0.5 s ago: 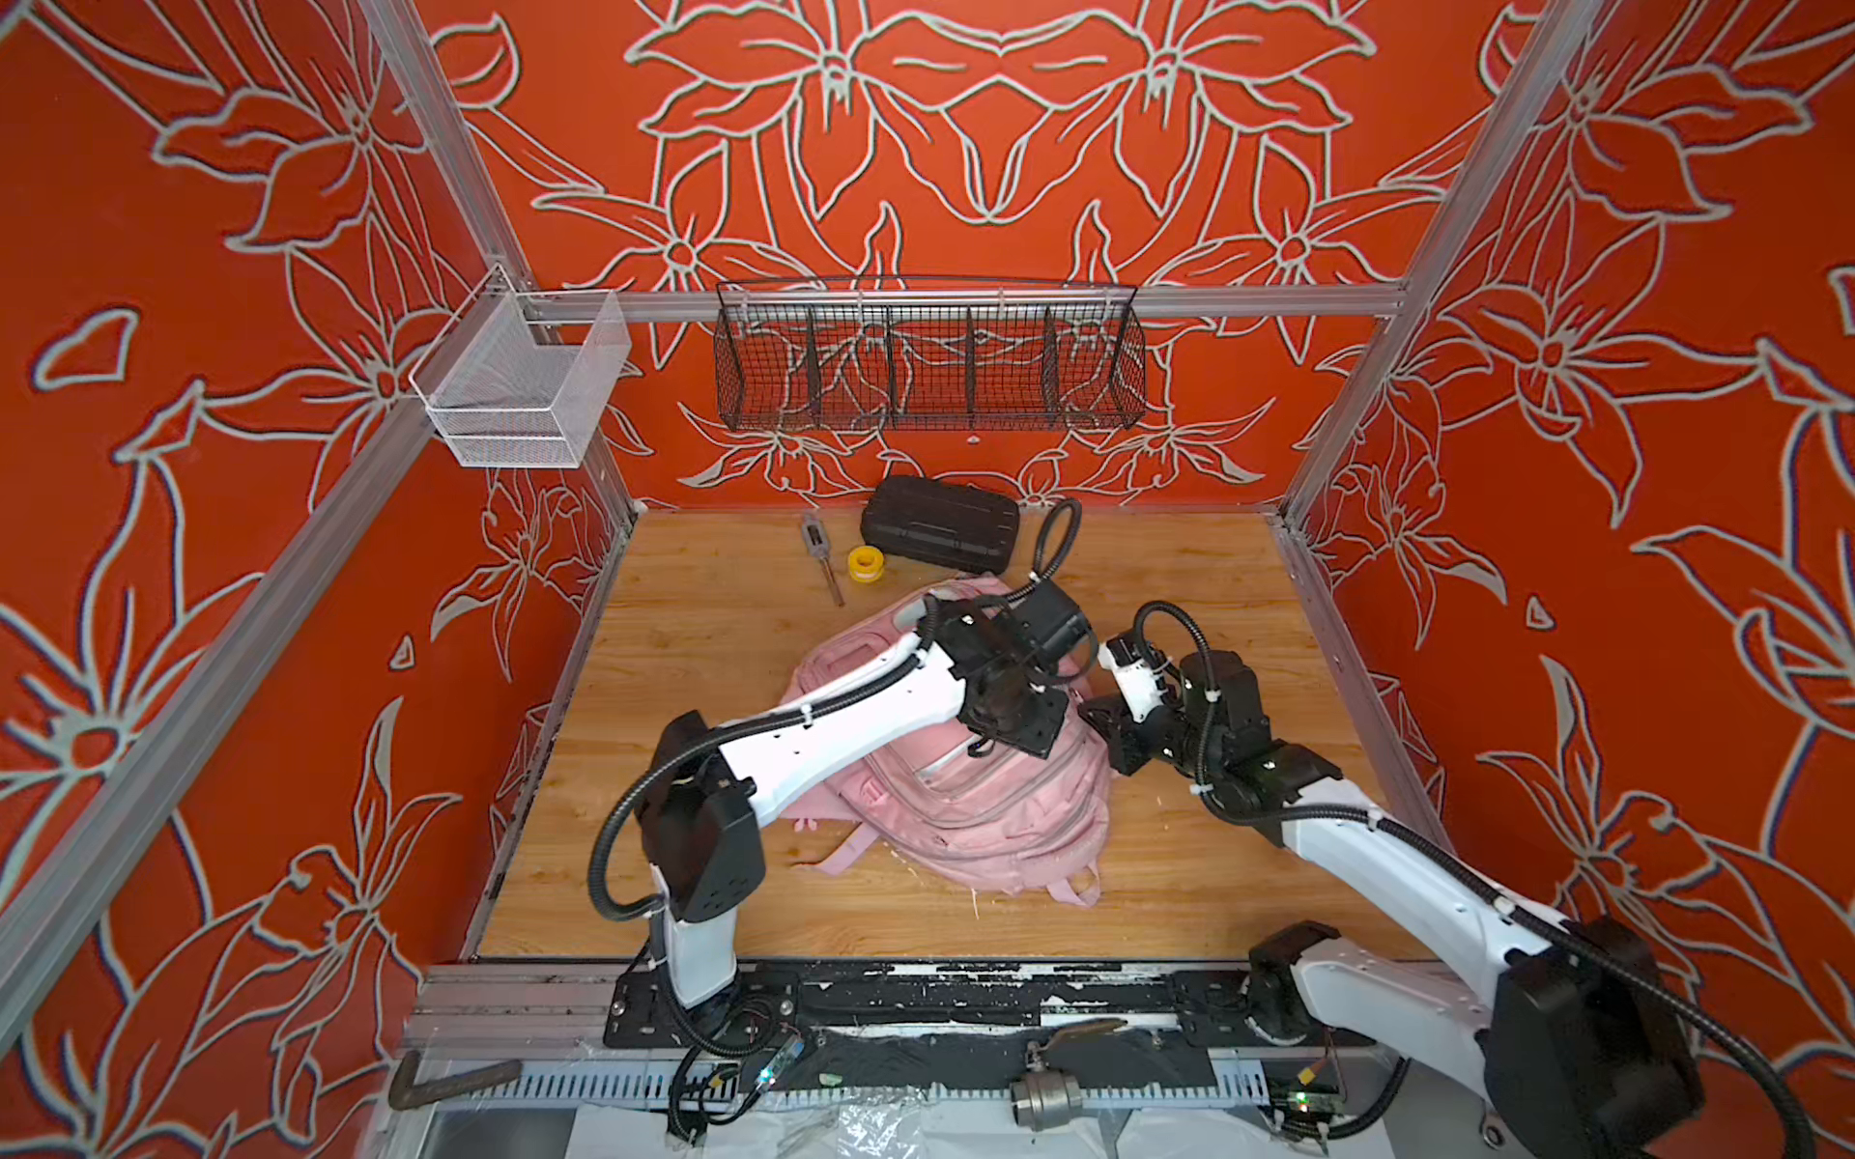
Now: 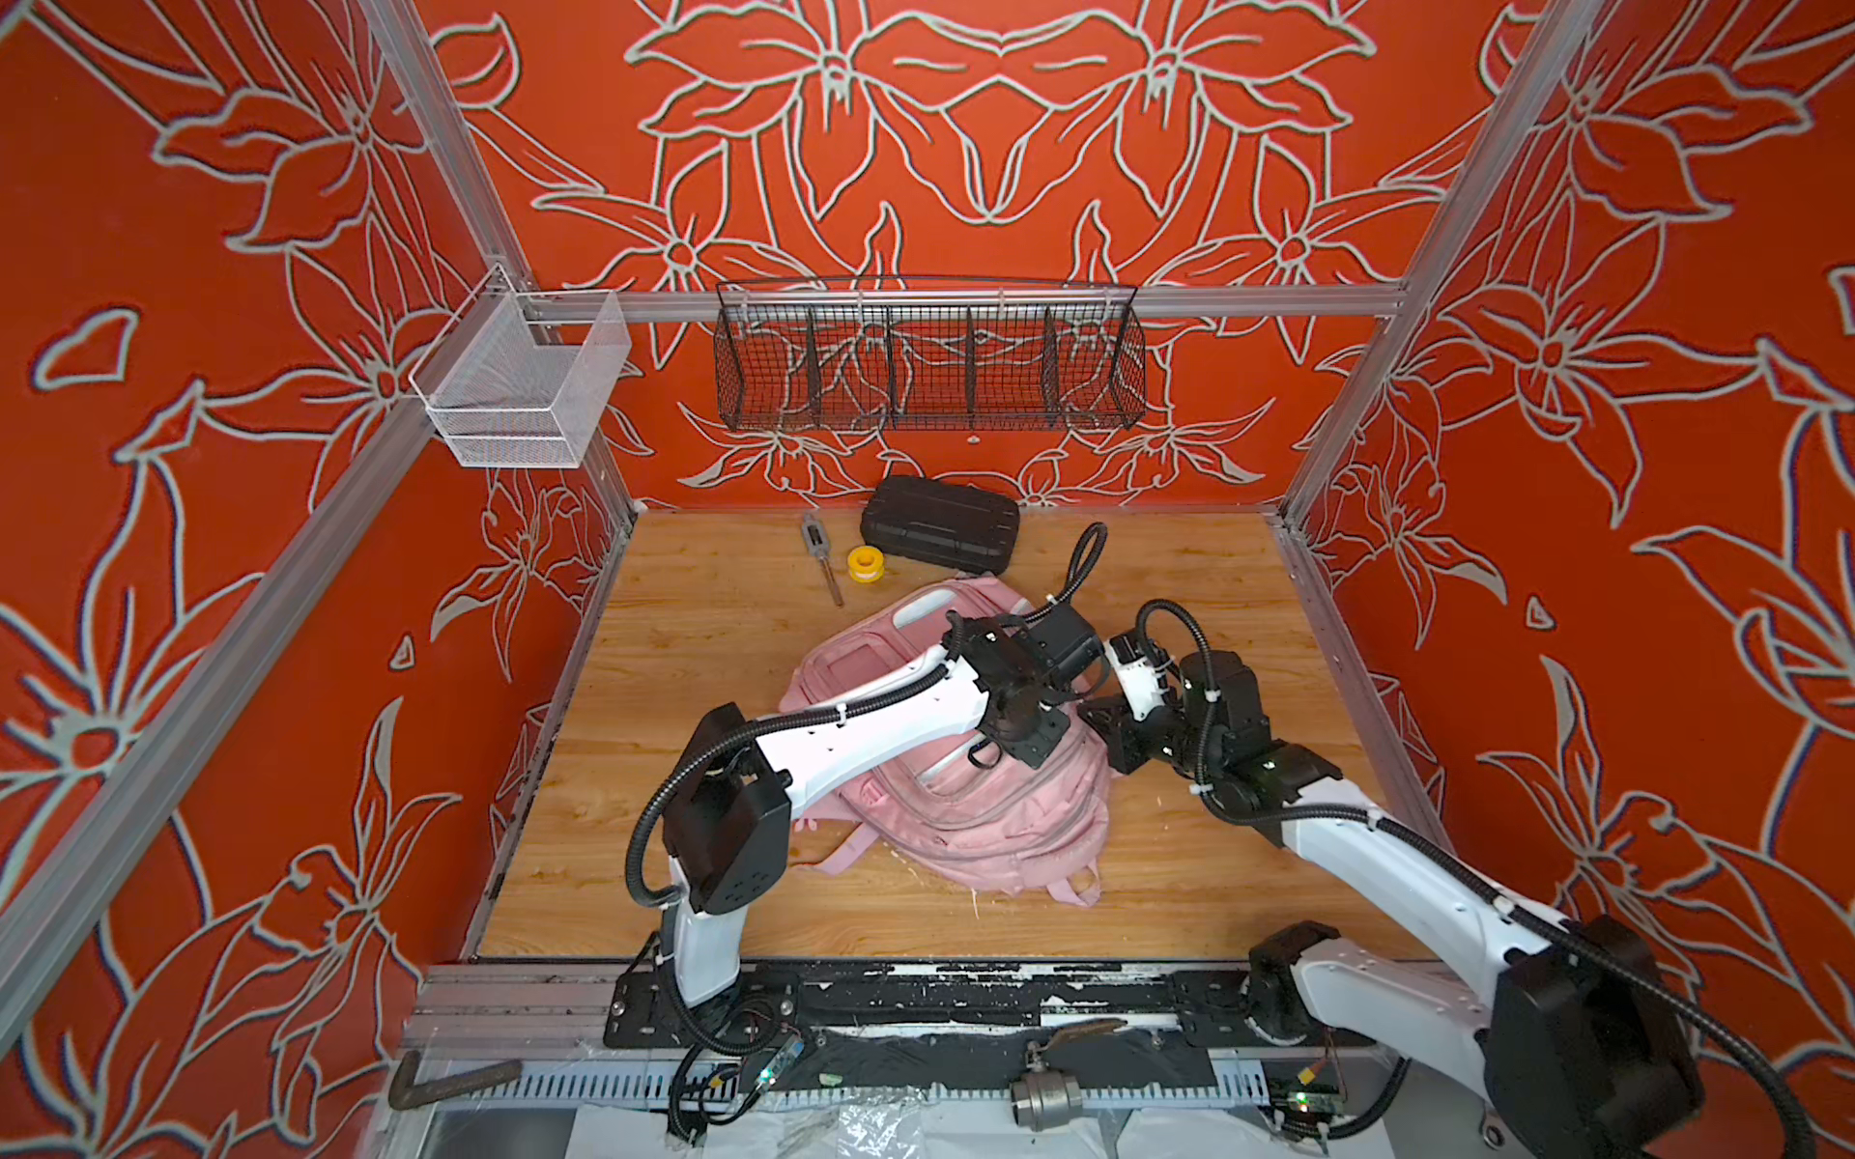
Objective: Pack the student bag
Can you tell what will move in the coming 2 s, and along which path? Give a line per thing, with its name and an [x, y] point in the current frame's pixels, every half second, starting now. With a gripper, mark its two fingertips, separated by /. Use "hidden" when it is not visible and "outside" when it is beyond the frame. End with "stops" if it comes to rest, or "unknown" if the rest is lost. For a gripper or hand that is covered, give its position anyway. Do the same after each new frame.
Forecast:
robot's left gripper: [1021, 730]/[1025, 733] [1003, 742]/[1003, 742] [992, 731]/[992, 732] [924, 661]/[991, 697] [698, 724]/[769, 716]
robot's right gripper: [1081, 709]/[1083, 707] [1062, 693]/[1064, 692] [1038, 678]/[1039, 677] [1113, 637]/[1179, 622] [1172, 680]/[1243, 680]

